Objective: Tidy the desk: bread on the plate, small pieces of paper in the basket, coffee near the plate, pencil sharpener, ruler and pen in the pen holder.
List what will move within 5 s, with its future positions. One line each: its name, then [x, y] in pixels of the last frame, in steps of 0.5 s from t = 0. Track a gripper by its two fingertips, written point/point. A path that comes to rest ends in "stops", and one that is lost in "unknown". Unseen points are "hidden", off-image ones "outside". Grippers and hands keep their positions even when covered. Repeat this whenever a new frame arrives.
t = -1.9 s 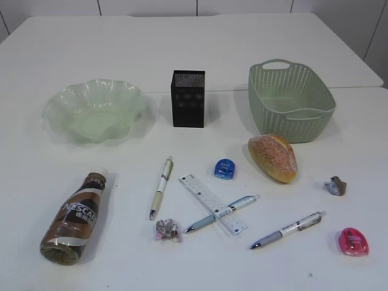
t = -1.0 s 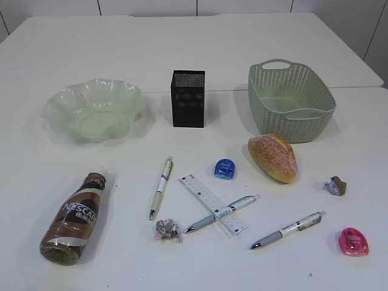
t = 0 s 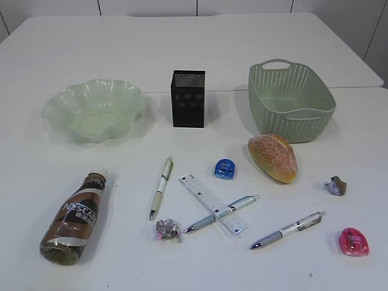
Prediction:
robot's right gripper: outside outside outside outside [347, 106]/[380, 109] [310, 130]/[336, 122] [288, 133]/[312, 121] [283, 140]/[308, 130] [279, 141]/[305, 133] [274, 159]/[300, 152] [272, 158]/[298, 150]

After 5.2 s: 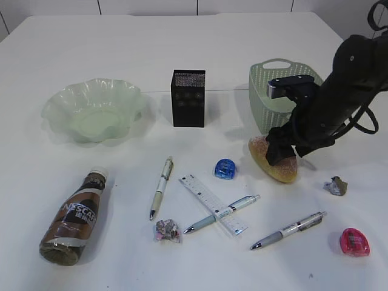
sugared bread roll: [273, 158] [275, 155] [274, 155] [274, 161] [277, 162] [284, 156] [270, 127] [232, 94] [206, 54] [202, 46] [203, 39]
robot's left gripper: outside outside outside outside outside outside outside outside outside outside/[11, 13] outside
robot's right gripper: [271, 162]/[297, 154] [269, 163]/[295, 155] [270, 164]/[291, 158] [274, 168]/[287, 165] [278, 177]/[291, 174] [284, 165]/[298, 163] [278, 134]/[292, 135] [235, 99]/[246, 102] [209, 55]/[218, 63] [208, 53]/[217, 61] [209, 48]/[218, 56]

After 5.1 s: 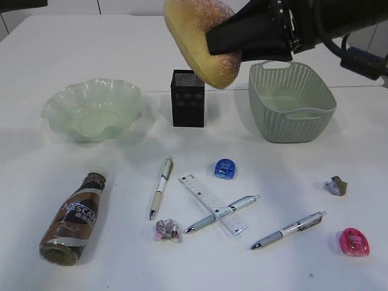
sugared bread roll: [203, 38] [199, 21] [199, 16] [199, 13] stops
robot's left gripper: outside [71, 14]/outside [115, 19]/outside [127, 23]/outside [135, 6]/outside outside outside outside outside outside [185, 0]/outside
robot's right gripper: [209, 44]/[218, 53] [205, 24]/[213, 34] [204, 18]/[211, 30] [203, 15]/[210, 27] stops

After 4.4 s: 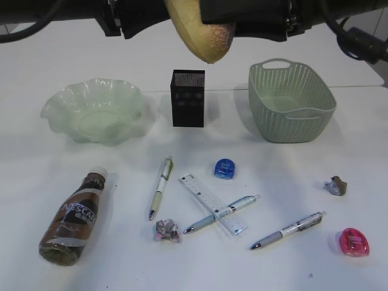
sugared bread roll: [199, 12] [200, 12] [200, 12] [201, 13] [201, 13] [201, 13] [201, 13] [202, 13] [204, 8] stops
robot's left gripper: outside outside [187, 3]/outside [190, 7]/outside [190, 6]/outside outside outside outside outside stops
robot's right gripper: [202, 13]/[210, 25] [202, 13]/[210, 25] [203, 14]/[211, 26] [203, 14]/[211, 26] [203, 14]/[211, 26] [204, 15]/[212, 27] [204, 15]/[212, 27] [198, 6]/[215, 34] [197, 0]/[215, 33] [198, 1]/[214, 33] outside/[214, 35]

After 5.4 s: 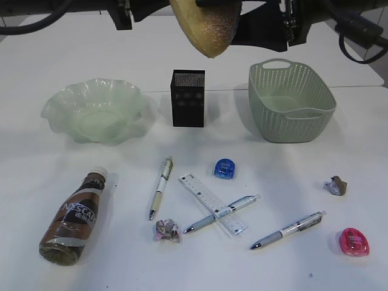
sugared bread roll: [205, 6] [211, 2] [211, 3] [210, 4] [206, 8] [204, 12] [203, 14] [202, 16] [200, 16] [179, 19] [135, 38]
robot's left gripper: outside outside outside outside outside outside outside outside outside outside [122, 17]/[127, 5]
robot's right gripper: outside/[213, 33] outside/[221, 24] outside/[220, 23] outside/[224, 30] [205, 4]/[226, 40] [205, 5]/[226, 42] [208, 16]/[228, 46] [215, 13]/[234, 42] [232, 25]/[251, 49] [256, 27]/[275, 48] [273, 65]/[294, 73]

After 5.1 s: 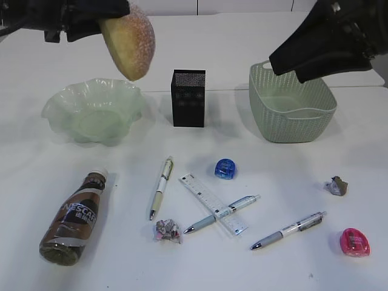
sugared bread roll: [127, 41] [100, 58] [67, 69] [64, 80] [71, 82] [78, 84] [80, 89] [80, 90] [106, 102] [118, 109] [118, 109]
robot's left gripper: [118, 23]/[124, 13] [92, 43]/[102, 39] [61, 55]/[73, 57] [62, 65]/[74, 67] [76, 70]/[88, 72] [71, 66]/[85, 68] [69, 70]/[90, 71] [67, 70]/[92, 72] [72, 84]/[99, 82] [73, 86]/[100, 81] [78, 89]/[105, 91]
robot's right gripper: [274, 66]/[295, 74] [276, 68]/[298, 76] [284, 73]/[308, 78] stops

